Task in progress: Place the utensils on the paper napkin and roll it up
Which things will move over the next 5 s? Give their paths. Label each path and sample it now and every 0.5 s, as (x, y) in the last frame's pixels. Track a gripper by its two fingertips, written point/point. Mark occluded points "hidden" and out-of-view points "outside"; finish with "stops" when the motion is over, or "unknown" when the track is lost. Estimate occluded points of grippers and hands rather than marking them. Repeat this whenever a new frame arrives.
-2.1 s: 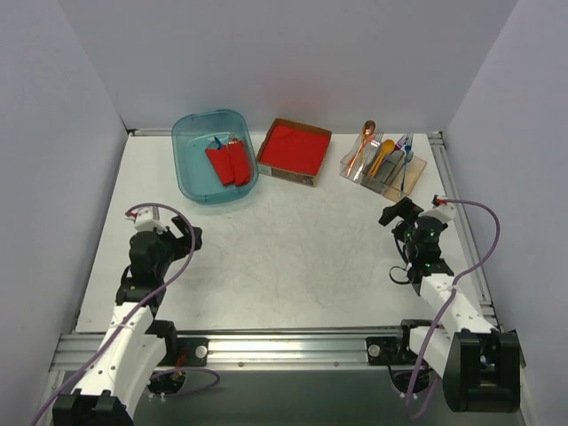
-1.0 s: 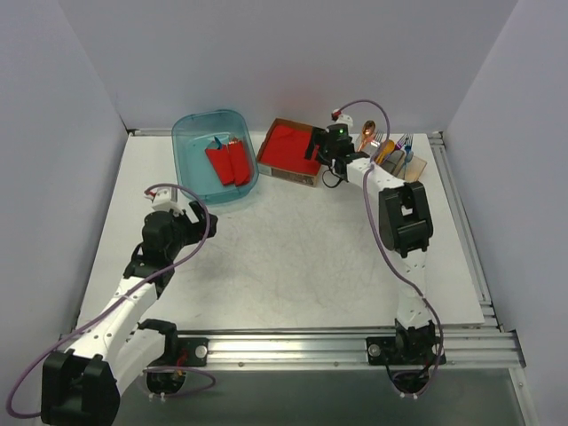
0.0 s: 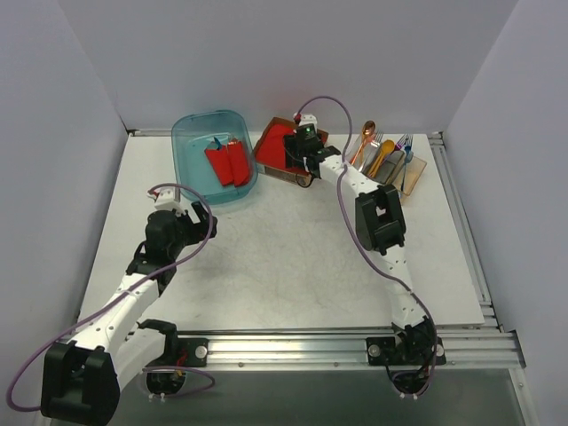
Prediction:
red paper napkin: (290, 148) (290, 148) (290, 144) (289, 140) (288, 136) (290, 143) (291, 148) stops
robot's right gripper: (290, 163)/(308, 162) (293, 166)/(306, 165) (297, 166)/(301, 166) (297, 162)/(300, 162) (295, 141)/(298, 141) (296, 150)/(299, 150) (296, 158)/(301, 158) (298, 156)/(314, 156) (306, 165)/(321, 169) (306, 168)/(313, 170) (308, 170)/(311, 170)

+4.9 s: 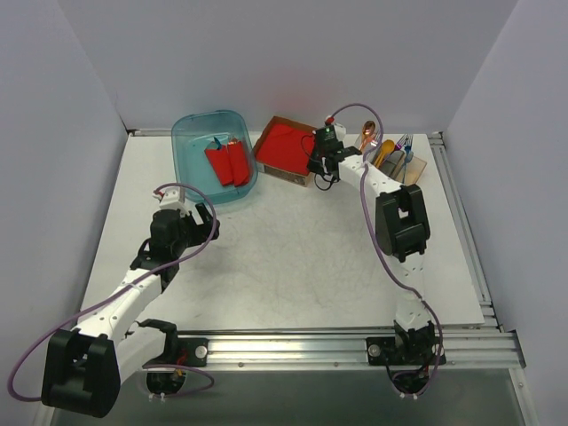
red paper napkin: (290, 148) (290, 146) (292, 151) (294, 155) (297, 156) stops
red paper napkin: (290, 149) (290, 147) (292, 151) (294, 155) (297, 156) stops
robot's right gripper: (308, 170)/(311, 171) (308, 158)/(311, 159) (316, 164)/(318, 164) (318, 174)/(325, 177) (326, 170)/(337, 174) (337, 162)/(350, 168) (334, 161)/(346, 166) (337, 162)/(342, 164) (336, 162)/(339, 163) (342, 180)/(345, 181) (339, 169)/(352, 174)

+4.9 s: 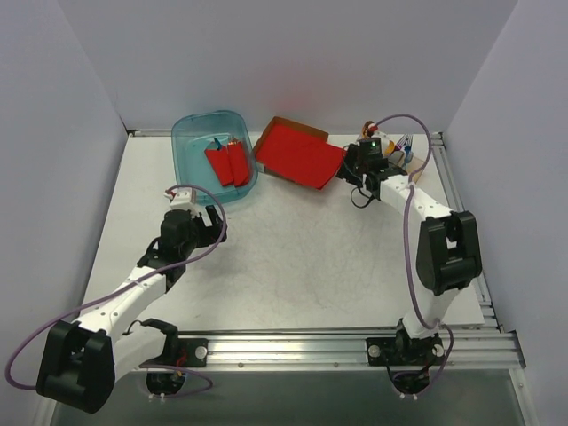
red paper napkin: (300, 157) (300, 157) (300, 157) (301, 159) (310, 179) (315, 203) (305, 238) (305, 238) (305, 238) (294, 243) (273, 252)
red paper napkin: (300, 157) (300, 157) (300, 157) (301, 159) (310, 180) (315, 204) (305, 239) (305, 239) (305, 239) (294, 244) (273, 253)
robot's left gripper: (200, 228)/(225, 224) (199, 228)/(225, 224) (199, 227)/(225, 223) (199, 227)/(225, 223) (199, 227)/(225, 223) (200, 227)/(226, 223) (201, 227)/(228, 224) (210, 227)/(236, 225) (217, 229)/(243, 229) stops
robot's right gripper: (340, 173)/(353, 178) (334, 159)/(347, 164) (332, 159)/(344, 164) (336, 161)/(340, 163) (339, 169)/(341, 170) (348, 208)/(351, 209) (332, 238)/(345, 239) (328, 217)/(342, 218) (332, 226)/(336, 226) (319, 231)/(321, 231) (288, 250)/(291, 249)

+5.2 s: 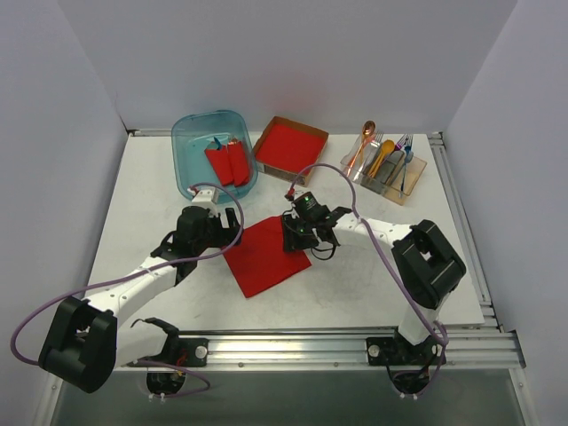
red paper napkin: (265, 256) (265, 256) (265, 256) (265, 256) (273, 254) (282, 251) (290, 239) (299, 223) stops
red paper napkin: (265, 256) (265, 256) (265, 256) (265, 256) (273, 254) (282, 251) (290, 244) (294, 238) stops
robot's left gripper: (217, 229)/(242, 229) (216, 229)/(242, 229) (216, 229)/(242, 229) (216, 229)/(242, 229) (216, 229)/(242, 229) (216, 229)/(242, 229) (216, 229)/(242, 229) (216, 227)/(241, 227) (220, 229)/(244, 226) (246, 239)/(265, 223) (267, 244)/(280, 230)
robot's right gripper: (284, 250)/(295, 247) (287, 247)/(298, 245) (290, 247)/(298, 245) (293, 246)/(295, 246) (300, 240)/(303, 239) (307, 242)/(310, 242) (311, 225)/(314, 225) (328, 191)/(330, 191) (326, 199)/(329, 199) stops

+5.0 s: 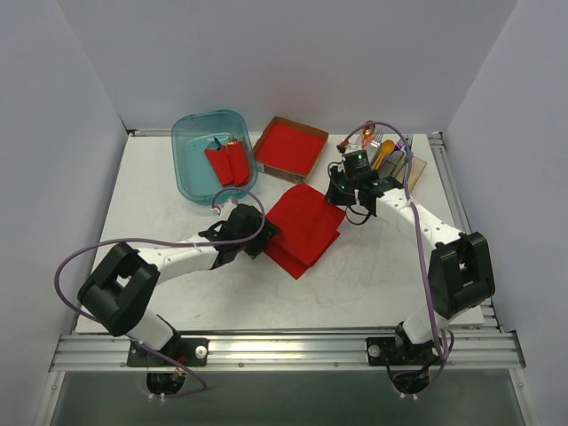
red paper napkin: (300, 224) (302, 223) (269, 212) (223, 204) (208, 200) (202, 201) (199, 204) stops
red paper napkin: (294, 238) (294, 238) (294, 238) (294, 238) (294, 238) (292, 238) (291, 230) (286, 179) (285, 151) (290, 152) (292, 147)
robot's left gripper: (267, 244)/(280, 230) (276, 237)/(276, 237) (259, 190)/(259, 190) (220, 187)/(220, 187) (206, 187)/(206, 187) (200, 188)/(200, 188) (195, 191)/(195, 191) stops
robot's right gripper: (326, 198)/(329, 199) (326, 199)/(330, 199) (331, 210)/(341, 211) (330, 227)/(345, 229) (332, 234)/(344, 237) (329, 232)/(338, 234) (329, 216)/(332, 217) (301, 150)/(304, 150) (293, 128)/(295, 128) (316, 123)/(318, 124) (310, 126)/(320, 132)

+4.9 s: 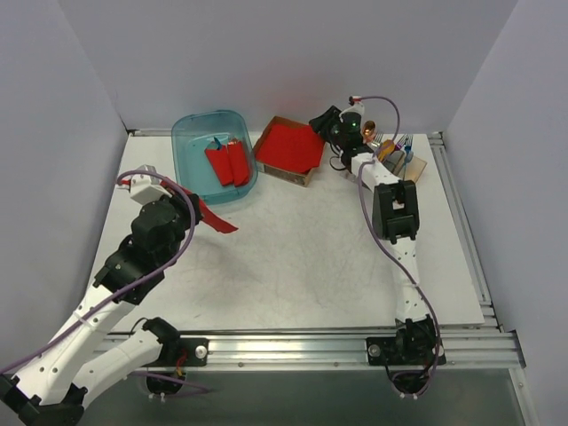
red paper napkin: (196, 207) (219, 204) (275, 202) (312, 229) (306, 242) stops
robot's left gripper: (194, 195)/(194, 195) (214, 191)/(214, 191) (294, 172)/(294, 172) (284, 232)/(284, 232) (271, 248)/(283, 244) (247, 238)/(271, 231) (218, 232)/(244, 226) stops
robot's right gripper: (311, 124)/(319, 129) (327, 130)/(342, 137) (374, 126)/(389, 135) (370, 140)/(384, 149) (377, 150)/(388, 157) (383, 156)/(391, 161) (380, 160)/(388, 164) (381, 157)/(386, 160) (381, 158)/(386, 161) (385, 163)/(388, 165) (385, 162)/(388, 164)

